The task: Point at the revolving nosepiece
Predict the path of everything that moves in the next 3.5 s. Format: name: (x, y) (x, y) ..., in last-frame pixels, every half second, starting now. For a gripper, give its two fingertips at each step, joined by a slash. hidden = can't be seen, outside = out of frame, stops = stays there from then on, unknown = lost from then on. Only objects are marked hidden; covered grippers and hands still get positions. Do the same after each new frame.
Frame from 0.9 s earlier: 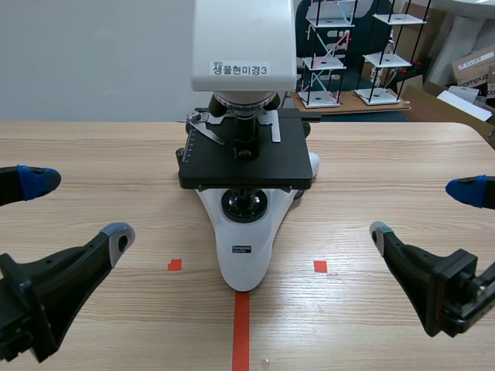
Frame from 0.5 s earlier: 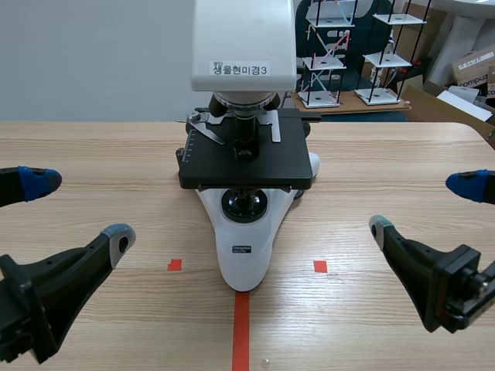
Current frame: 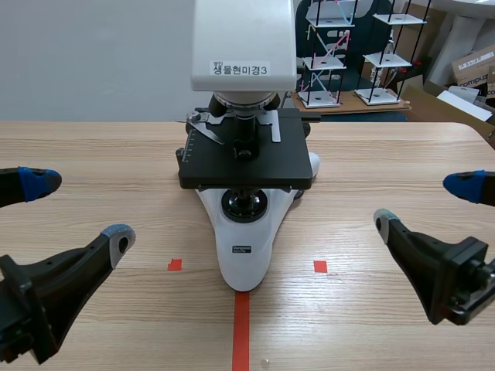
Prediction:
robot's right gripper: (389, 220)/(455, 184) (388, 158)/(388, 158) (337, 127)/(338, 126) (332, 108)/(332, 108) stops

